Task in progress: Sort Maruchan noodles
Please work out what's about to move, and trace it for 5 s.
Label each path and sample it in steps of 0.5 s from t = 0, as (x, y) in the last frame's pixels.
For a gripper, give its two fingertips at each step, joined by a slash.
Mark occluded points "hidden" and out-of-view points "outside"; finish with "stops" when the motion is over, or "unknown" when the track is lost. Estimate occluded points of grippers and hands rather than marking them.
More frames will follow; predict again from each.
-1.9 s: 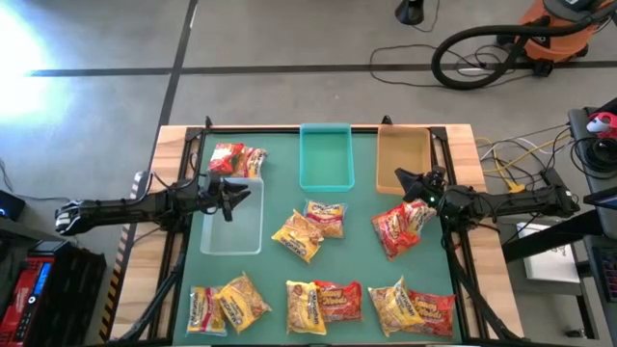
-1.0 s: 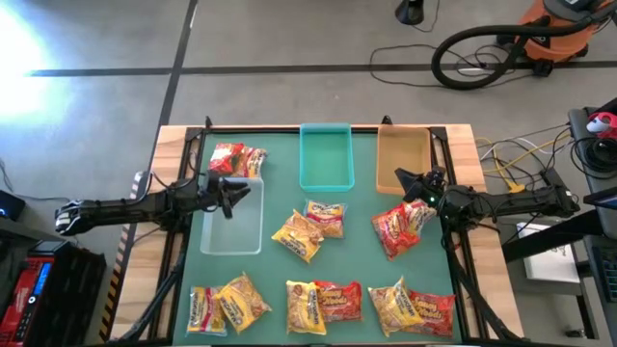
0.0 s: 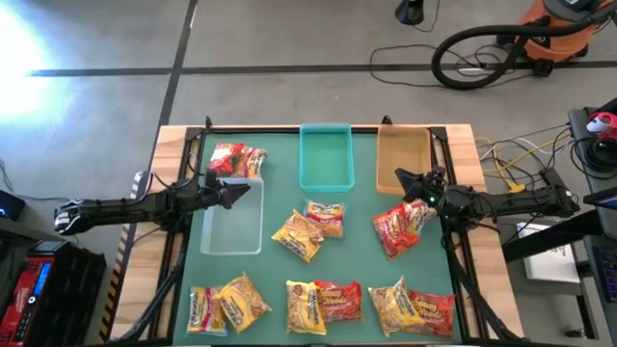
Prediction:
robot's left gripper: (248, 186)/(250, 187) (248, 179)/(249, 181) (249, 181)/(250, 183) (250, 182)/(252, 184) (251, 182)/(252, 183) (246, 169)/(247, 172) (244, 167)/(244, 169) (248, 161)/(248, 164) (277, 163)/(279, 165) (303, 177)/(307, 179) (314, 195)/(318, 198)
robot's right gripper: (393, 173)/(396, 172) (393, 173)/(396, 172) (393, 173)/(396, 172) (393, 173)/(396, 172) (393, 173)/(396, 172) (400, 163)/(402, 164) (407, 156)/(408, 157) (406, 148)/(409, 146) (399, 153)/(403, 151) (398, 165)/(402, 163) (384, 192)/(388, 190)

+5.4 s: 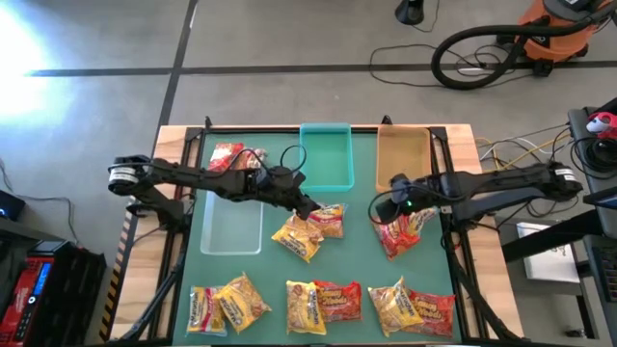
red ramen noodle packet: (395, 232) (395, 232) (395, 232) (395, 232) (379, 241) (372, 242) (374, 241) (372, 241) (371, 242) stops
robot's left gripper: (316, 204)/(320, 207) (325, 214)/(328, 218) (352, 233)/(355, 235) (365, 237)/(369, 240) (348, 254)/(353, 258) (354, 240)/(358, 246) (357, 239)/(361, 244) (351, 241)/(355, 246) stops
robot's right gripper: (381, 211)/(385, 210) (379, 223)/(384, 221) (411, 224)/(416, 221) (403, 227)/(407, 223) (381, 236)/(384, 231) (381, 229)/(385, 225) (382, 225)/(385, 221) (382, 227)/(385, 222) (376, 231)/(383, 223) (366, 233)/(375, 226) (362, 237)/(371, 229)

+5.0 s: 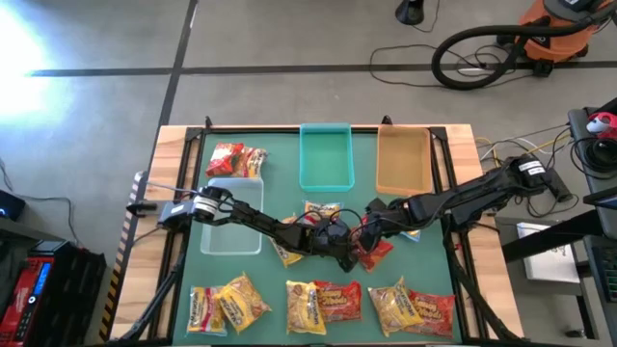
red ramen noodle packet: (369, 246) (372, 247) (374, 248) (379, 247) (383, 220) (382, 169) (411, 146) (411, 147) (407, 143) (403, 140) (402, 141)
robot's left gripper: (348, 241)/(352, 246) (349, 240)/(353, 245) (347, 239)/(351, 244) (350, 238)/(355, 243) (350, 235)/(354, 239) (350, 228)/(355, 233) (351, 221)/(355, 227) (355, 215)/(359, 220) stops
robot's right gripper: (362, 237)/(371, 229) (362, 237)/(369, 232) (368, 240)/(373, 235) (372, 238)/(376, 233) (374, 215)/(378, 210) (380, 163)/(385, 158) (408, 137)/(414, 131) (404, 143)/(408, 136) (395, 142)/(398, 135) (396, 130)/(401, 120) (384, 129)/(393, 122)

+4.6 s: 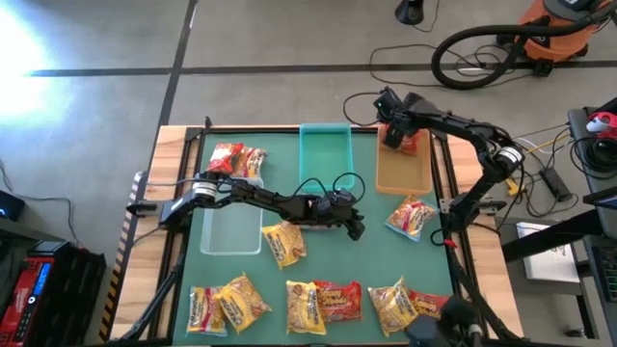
pink Maruchan noodle packet: (314, 212) (314, 212) (314, 212) (318, 212) (319, 212) (321, 216) (322, 224) (324, 230) (325, 236) stops
robot's left gripper: (359, 212)/(363, 217) (355, 213)/(359, 217) (346, 218)/(350, 223) (325, 212)/(331, 217) (316, 214)/(323, 216) (318, 231)/(324, 234) (319, 245)/(324, 249) (319, 249)/(323, 253) stops
robot's right gripper: (399, 124)/(405, 114) (376, 138)/(384, 132) (368, 178)/(375, 172) (358, 206)/(365, 200) (359, 214)/(365, 207) (360, 220)/(365, 213) (358, 220)/(363, 212) (353, 216)/(359, 208) (337, 225)/(342, 218) (335, 227)/(340, 220) (328, 235)/(332, 228)

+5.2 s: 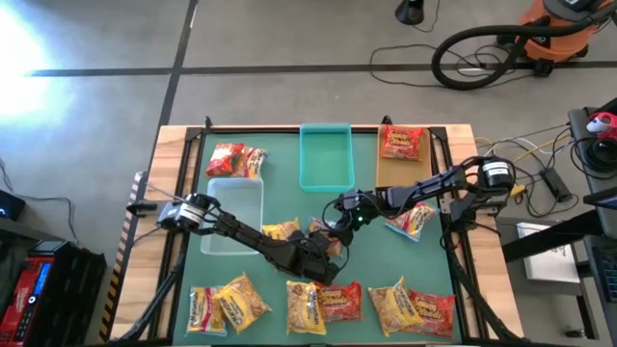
pink Maruchan noodle packet: (325, 237) (326, 236) (327, 232) (331, 209) (332, 163) (325, 141) (326, 135) stops
robot's left gripper: (320, 252)/(324, 255) (324, 248)/(328, 251) (324, 247)/(328, 250) (321, 242)/(325, 245) (322, 237)/(326, 240) (317, 231)/(321, 234) (313, 229)/(317, 231) stops
robot's right gripper: (329, 235)/(332, 230) (330, 232)/(331, 230) (332, 230)/(332, 229) (337, 208)/(338, 207) (341, 157)/(341, 156) (330, 139)/(331, 138) (330, 131)/(331, 130) (333, 129)/(334, 128) (334, 126)/(335, 124) (343, 118)/(349, 110) (352, 129)/(356, 124)

